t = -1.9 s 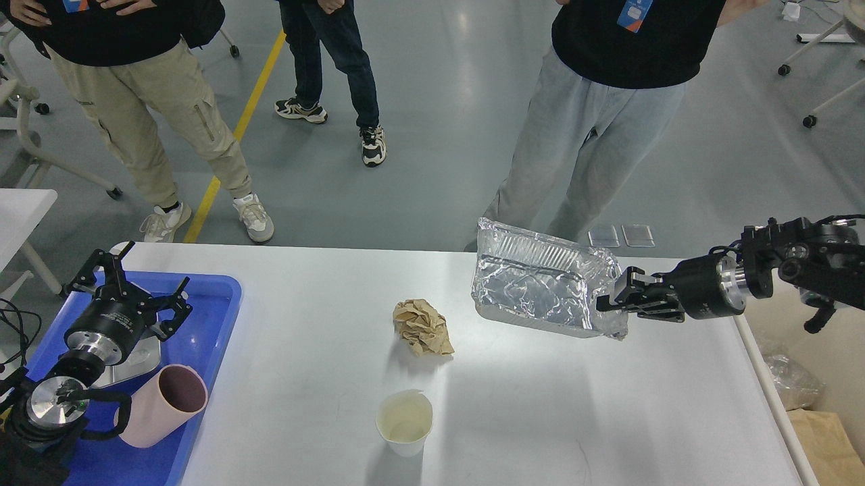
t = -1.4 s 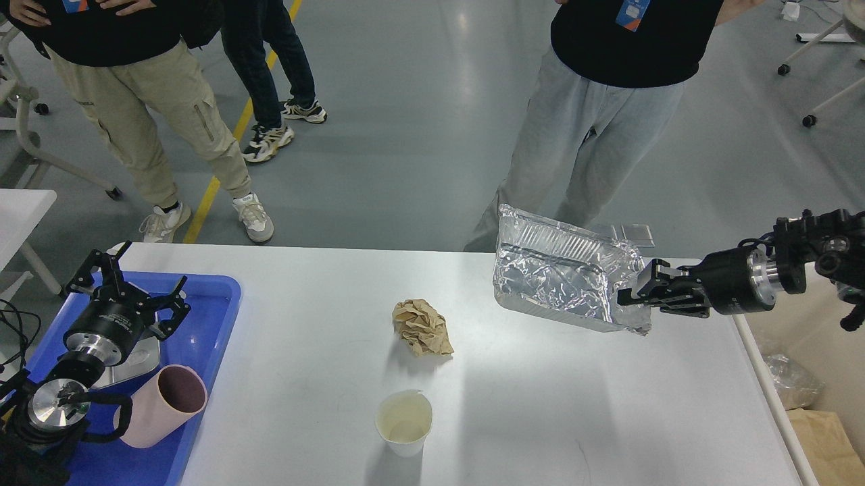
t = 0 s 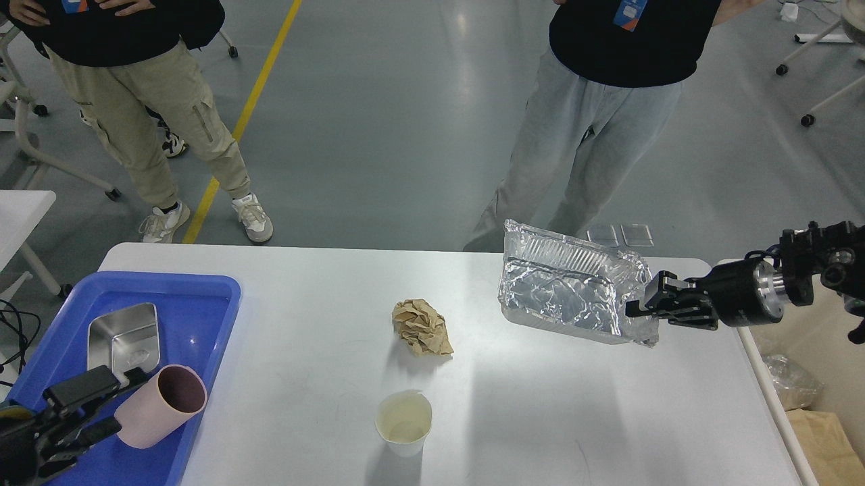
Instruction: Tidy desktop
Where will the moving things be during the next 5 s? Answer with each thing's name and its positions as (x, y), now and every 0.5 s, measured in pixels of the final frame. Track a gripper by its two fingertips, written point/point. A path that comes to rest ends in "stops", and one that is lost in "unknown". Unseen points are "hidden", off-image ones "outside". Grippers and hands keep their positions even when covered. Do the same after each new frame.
aluminium foil tray: (577, 283) (578, 290) (576, 294) stops
robot's left gripper: (133, 381)/(103, 425) (8, 387)/outside outside (14, 301)/outside (101, 324)/(51, 307) (266, 338)/(230, 319) (346, 370)/(312, 346) (366, 388)/(331, 362) (392, 401)/(360, 376) (385, 408)/(379, 404) (391, 411)/(391, 411)

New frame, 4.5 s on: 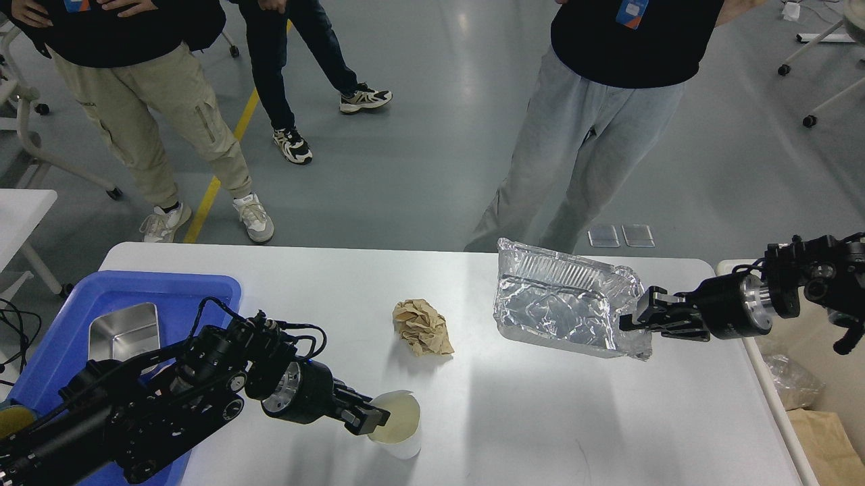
aluminium foil tray: (570, 300) (572, 297) (571, 300) (569, 298) (567, 295) (563, 294) (560, 292) (562, 288) (566, 282) (578, 273) (590, 256)
white paper cup: (396, 424) (401, 427) (361, 411) (328, 343) (413, 257) (506, 241) (557, 269) (570, 287) (580, 291) (591, 283) (603, 265)
robot's left gripper: (385, 408)/(380, 404) (391, 412)/(391, 412) (376, 404)/(376, 404) (303, 332)/(303, 332) (416, 217)/(416, 217) (525, 226)/(525, 226) (539, 258)/(536, 257) (553, 255)/(523, 246) (565, 217)/(518, 211) (551, 68)/(513, 98) outside/(468, 46)
robot's right gripper: (615, 322)/(615, 322) (615, 322)/(615, 322) (616, 325)/(616, 325) (614, 323)/(614, 323) (612, 320)/(612, 320) (606, 318)/(606, 318) (601, 313)/(601, 313) (604, 308)/(604, 308) (609, 307)/(609, 307) (620, 300)/(620, 300) (633, 285)/(633, 285)

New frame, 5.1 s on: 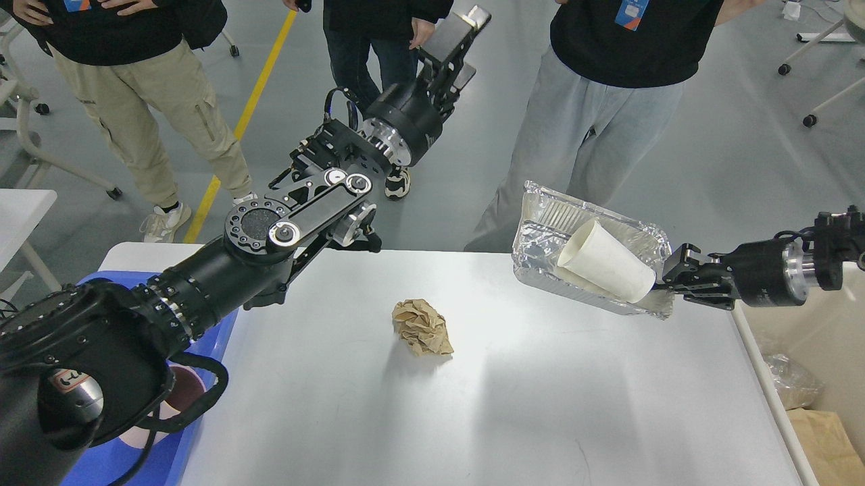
aluminium foil tray: (592, 251) (593, 252) (597, 255) (590, 268) (590, 270) (591, 271) (585, 275) (580, 270) (581, 266) stops
white paper cup: (605, 261) (605, 262) (609, 264) (604, 277) (603, 281) (604, 282) (599, 285) (592, 279) stops
robot's left gripper: (485, 28)/(468, 74) (499, 217)/(463, 226) (346, 299)/(311, 301) (232, 350)/(192, 356) (138, 343)/(90, 344) (114, 302)/(59, 289) (133, 300)/(80, 278) (263, 265)/(219, 241) (373, 287)/(334, 267) (419, 307)/(380, 288) (433, 319)/(393, 300)
robot's right gripper: (636, 281)/(636, 281) (637, 283)/(637, 283) (639, 286)/(639, 286) (633, 300)/(633, 300) (633, 301)/(633, 301) (634, 302)/(634, 302) (628, 304)/(628, 304) (622, 300)/(622, 300) stops

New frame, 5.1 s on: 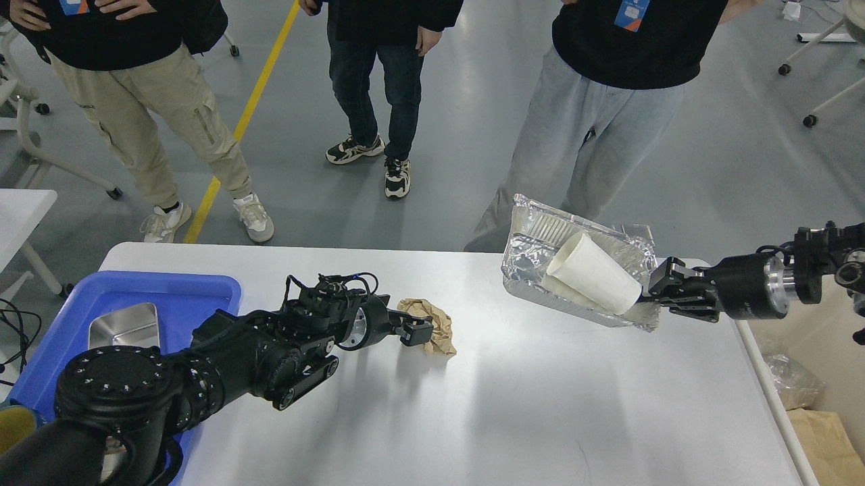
aluminium foil tray: (581, 262) (580, 261) (580, 258) (580, 257) (580, 261) (576, 265) (553, 270) (509, 259) (482, 288) (487, 282) (484, 279)
white paper cup: (593, 273) (593, 270) (593, 268) (593, 266) (593, 271) (589, 276) (566, 280) (521, 269) (496, 292) (501, 283) (500, 281)
crumpled brown paper: (426, 327) (433, 330) (414, 340) (364, 353) (264, 370) (208, 343) (273, 225) (375, 188) (410, 147) (428, 191) (404, 228)
robot's left gripper: (439, 321)/(400, 303) (429, 331)/(427, 330) (449, 337)/(449, 337) (374, 349)/(374, 349) (249, 380)/(248, 380) (180, 342)/(178, 342) (265, 221)/(263, 220) (376, 196)/(375, 195) (410, 152)/(408, 151) (423, 198)/(420, 196) (401, 232)/(397, 229)
robot's right gripper: (623, 293)/(623, 293) (622, 293)/(622, 293) (623, 289)/(623, 289) (621, 287)/(621, 287) (621, 292)/(621, 292) (621, 297)/(621, 297) (599, 303)/(599, 303) (551, 289)/(551, 289) (527, 307)/(527, 307) (534, 297)/(534, 297) (533, 292)/(533, 292)

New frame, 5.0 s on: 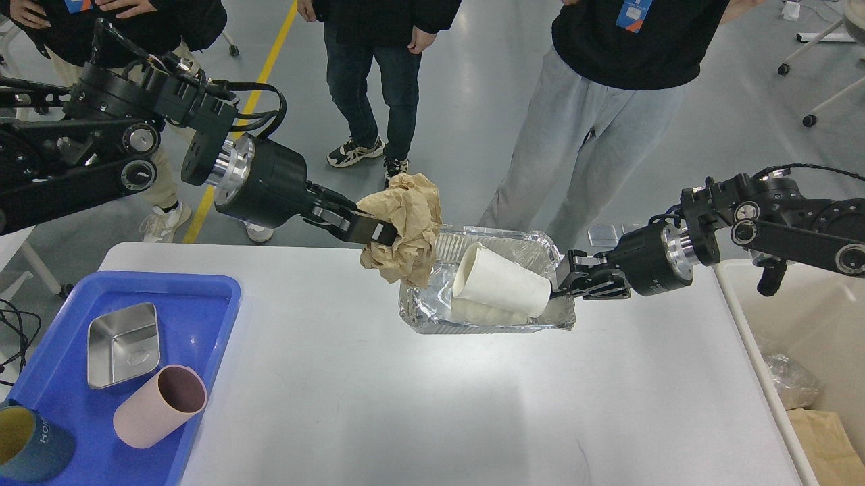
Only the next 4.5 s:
aluminium foil tray: (484, 279) (483, 275) (483, 270) (491, 269) (605, 247) (736, 266) (814, 317) (812, 378) (808, 418) (808, 418)
white paper cup: (500, 281) (499, 277) (498, 273) (507, 271) (616, 256) (746, 279) (829, 326) (833, 355) hidden hidden
crumpled brown paper: (404, 228) (437, 212) (437, 255) (445, 264) (563, 231) (706, 235) (793, 281) (784, 336) (780, 371) (780, 371)
robot's left gripper: (401, 232)/(397, 229) (438, 219)/(434, 216) (442, 249)/(414, 234) (455, 203)/(415, 194) (403, 141)/(365, 147) (301, 100)/(275, 123) (229, 88)/(213, 125) (218, 86)/(204, 125) (175, 75)/(181, 126) (177, 51)/(203, 105)
robot's right gripper: (533, 291)/(533, 291) (531, 287)/(531, 287) (531, 284)/(531, 284) (546, 278)/(546, 278) (650, 268)/(650, 268) (777, 317)/(777, 317) outside outside outside (793, 166)/(750, 210)

